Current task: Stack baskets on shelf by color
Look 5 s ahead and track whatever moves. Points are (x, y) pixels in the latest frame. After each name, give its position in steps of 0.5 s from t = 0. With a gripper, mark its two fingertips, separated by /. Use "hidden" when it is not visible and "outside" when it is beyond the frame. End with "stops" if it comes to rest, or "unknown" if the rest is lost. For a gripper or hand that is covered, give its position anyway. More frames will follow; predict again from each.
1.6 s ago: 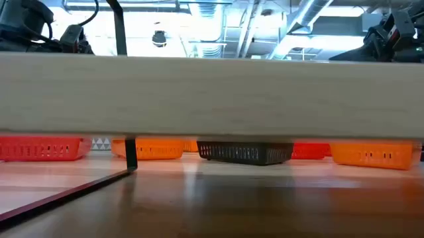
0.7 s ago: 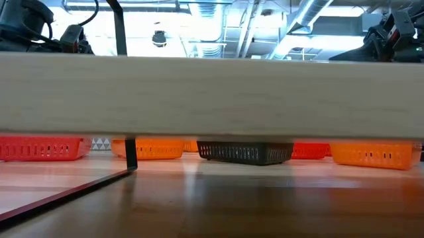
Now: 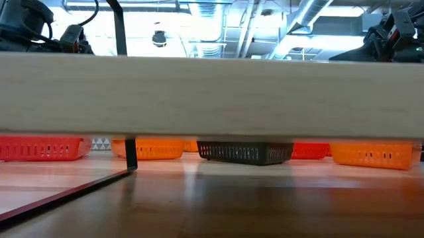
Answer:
left gripper: (103, 67)/(109, 67) (103, 67)/(109, 67) (103, 67)/(109, 67) (103, 68)/(111, 67) (103, 70)/(113, 67) (103, 71)/(115, 68) (103, 71)/(115, 69) (101, 62)/(115, 59) (95, 25)/(115, 22) (83, 40)/(107, 38) (68, 81)/(96, 80)
right gripper: (329, 59)/(332, 59) (329, 59)/(332, 59) (329, 59)/(332, 59) (329, 59)/(332, 59) (329, 59)/(332, 59) (328, 59)/(332, 59) (328, 58)/(331, 59) (329, 49)/(332, 52) (334, 18)/(333, 30) (334, 23)/(334, 35) (331, 46)/(336, 54)

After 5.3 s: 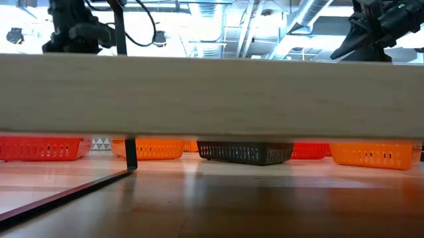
red plastic basket: (40, 145) (41, 145) (42, 145) (62, 126) (110, 78) (158, 30) (224, 1) (339, 15) (368, 36) (378, 45) (378, 46)
left gripper: (60, 102)/(89, 102) (67, 116)/(88, 116) (75, 129)/(86, 129) (79, 138)/(85, 138) outside outside outside (301, 10)/(306, 8) (318, 43)/(325, 40) (320, 59)/(332, 55) (301, 59)/(335, 50)
right gripper: (329, 59)/(337, 63) (331, 59)/(338, 64) (332, 59)/(339, 64) (333, 59)/(340, 64) (334, 59)/(340, 64) (334, 59)/(340, 64) (341, 63)/(347, 67) (344, 66)/(351, 70) (344, 66)/(351, 70) (335, 58)/(346, 63) (325, 36)/(341, 43)

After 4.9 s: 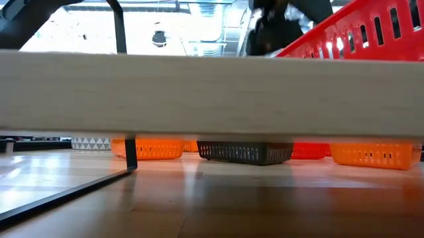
red plastic basket: (378, 46) (378, 46) (378, 46) (378, 46) (381, 48) (397, 54) (414, 61) (417, 62) stops
wooden shelf with black metal frame: (212, 97) (212, 97) (212, 97) (212, 97) (213, 97) (219, 99) (225, 100) stops

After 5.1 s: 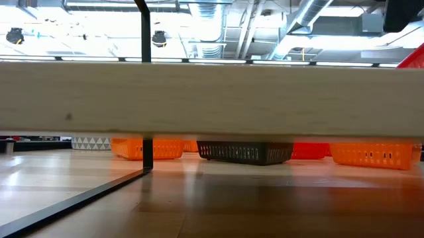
red plastic basket: (417, 62) (417, 62) (418, 63) (420, 66) (423, 68) (423, 68) (423, 69) hidden hidden hidden hidden
left gripper: outside outside outside outside outside outside outside outside outside (255, 86)/(275, 81) (269, 124)/(283, 121)

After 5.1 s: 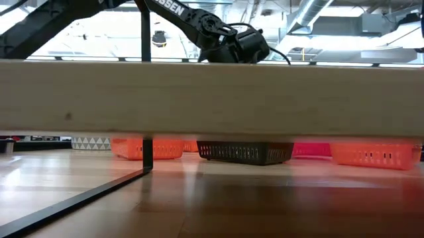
red plastic basket: (307, 144) (307, 147) (310, 131) (317, 95) (349, 20) (395, 17) (404, 21) (407, 15) (410, 11) (413, 18) (416, 30)
left gripper: (273, 134)/(285, 132) (279, 136)/(285, 136) (282, 123)/(286, 122) (282, 91)/(286, 90) (318, 16)/(323, 14) (365, 11)/(370, 7) (374, 13)/(379, 9) (381, 7)/(386, 4) (387, 4)/(393, 1) (390, 3)/(398, 0) (390, 3)/(403, 0)

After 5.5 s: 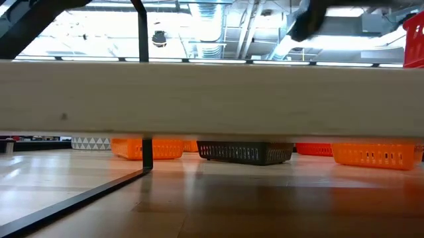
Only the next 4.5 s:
red plastic basket: (419, 42) (419, 42) (419, 42) (419, 50) (419, 67) stops
right gripper: outside outside outside outside outside outside (319, 97)/(342, 98) (325, 124)/(342, 125) (330, 135)/(335, 135) (330, 117)/(335, 117)

